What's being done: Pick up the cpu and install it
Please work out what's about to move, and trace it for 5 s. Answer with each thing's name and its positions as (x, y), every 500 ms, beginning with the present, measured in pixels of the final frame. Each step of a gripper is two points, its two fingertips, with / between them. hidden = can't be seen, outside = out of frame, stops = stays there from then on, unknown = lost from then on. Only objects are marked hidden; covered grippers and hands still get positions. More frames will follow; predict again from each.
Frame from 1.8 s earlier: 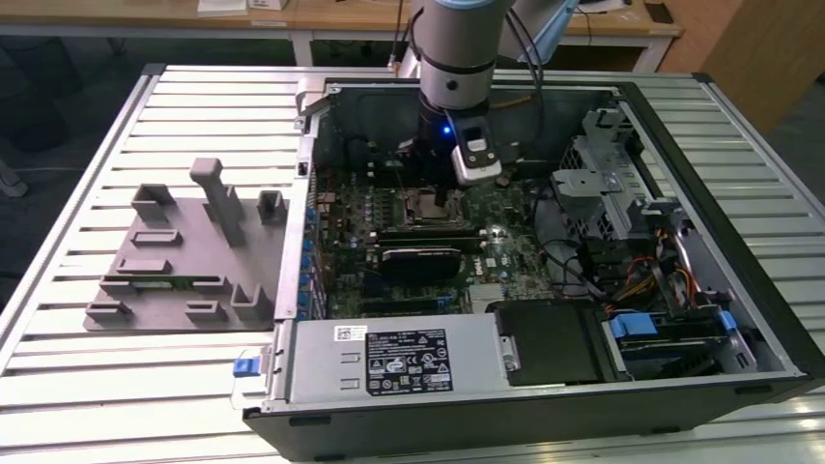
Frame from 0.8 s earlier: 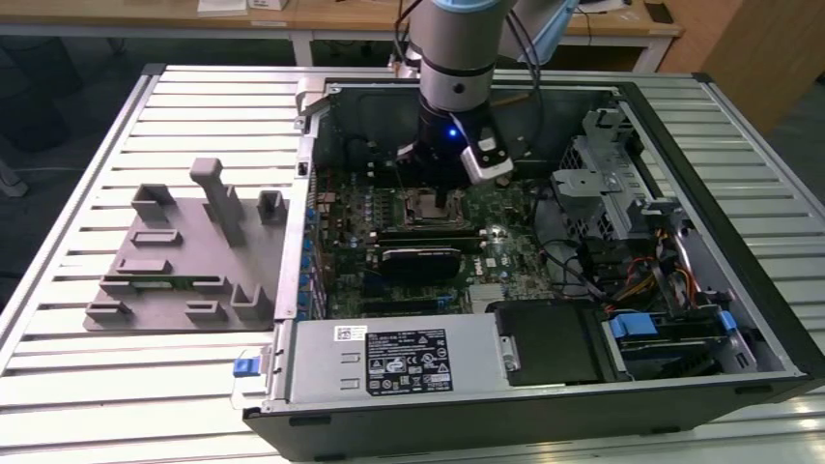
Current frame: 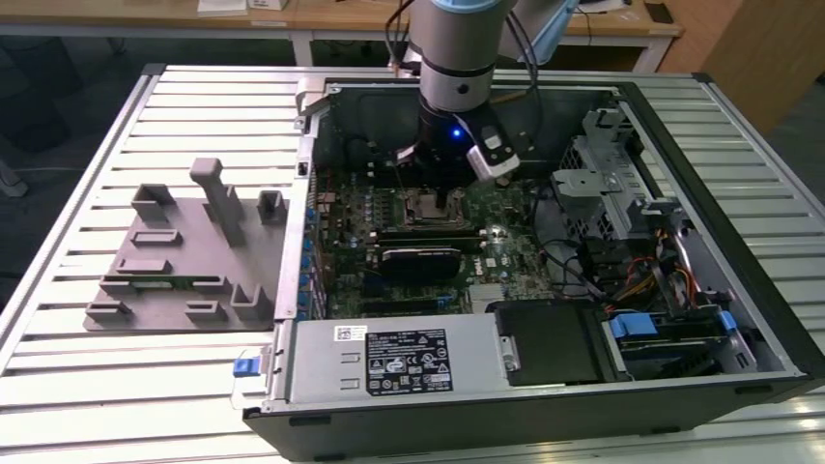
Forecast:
gripper: (437, 208)/(436, 208) (437, 207)/(437, 207) (436, 207)/(435, 207) (428, 207)/(428, 207) (421, 207)/(421, 207) (417, 209)/(416, 209) (413, 210)/(413, 210) stops

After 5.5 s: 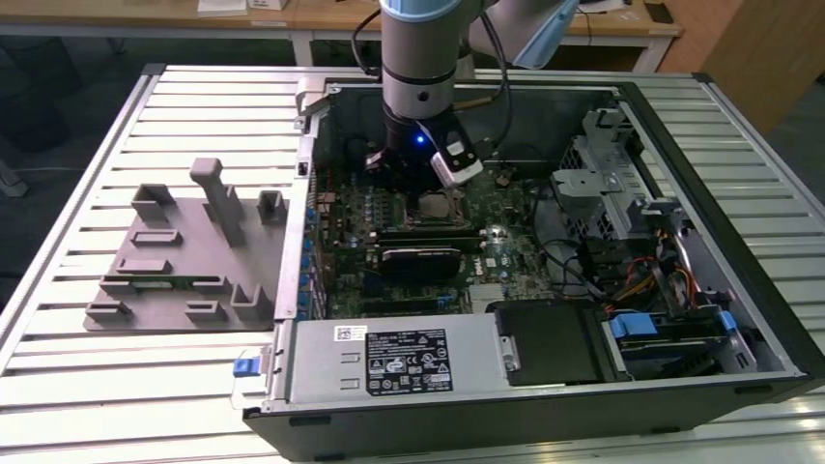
gripper: (410, 212)/(409, 212) (410, 212)/(409, 212) (410, 210)/(410, 210) (410, 204)/(410, 204) (411, 201)/(410, 201) (417, 200)/(416, 200) (431, 200)/(431, 200) stops

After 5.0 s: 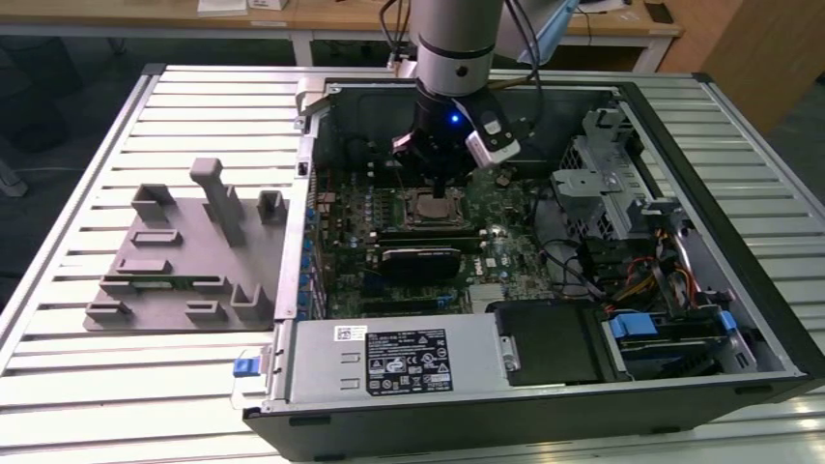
gripper: (434, 199)/(434, 199) (426, 199)/(426, 199) (414, 200)/(413, 200) (400, 200)/(400, 200) (391, 198)/(390, 198) (389, 191)/(388, 191) (386, 184)/(386, 184) (384, 178)/(384, 178) (384, 173)/(384, 173) (384, 168)/(384, 168) (389, 168)/(388, 168)

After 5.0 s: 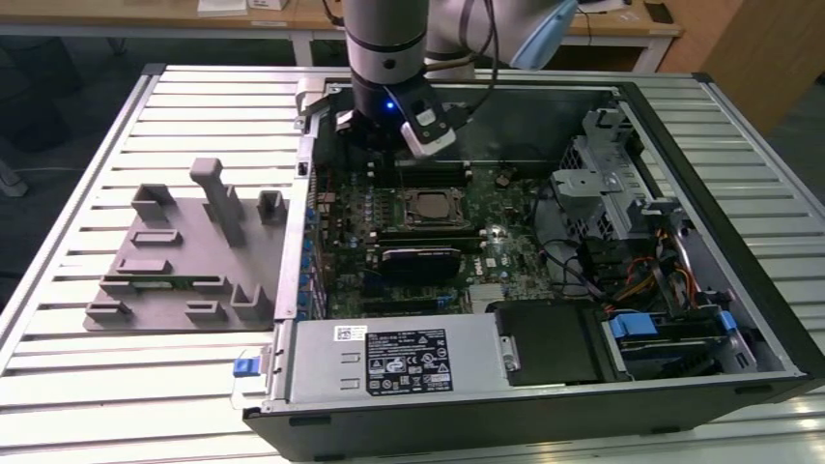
thin metal CPU socket lever: (406, 170) (411, 173) (417, 175) (422, 177) stops
gripper: (389, 168)/(388, 168) (399, 168)/(399, 168) (409, 169)/(409, 169) (410, 170)/(410, 170) (413, 172)/(413, 172) (416, 175)/(416, 175) (418, 177)/(418, 177) (421, 178)/(421, 178) (424, 179)/(423, 179) (428, 179)/(428, 179) (432, 180)/(432, 180)

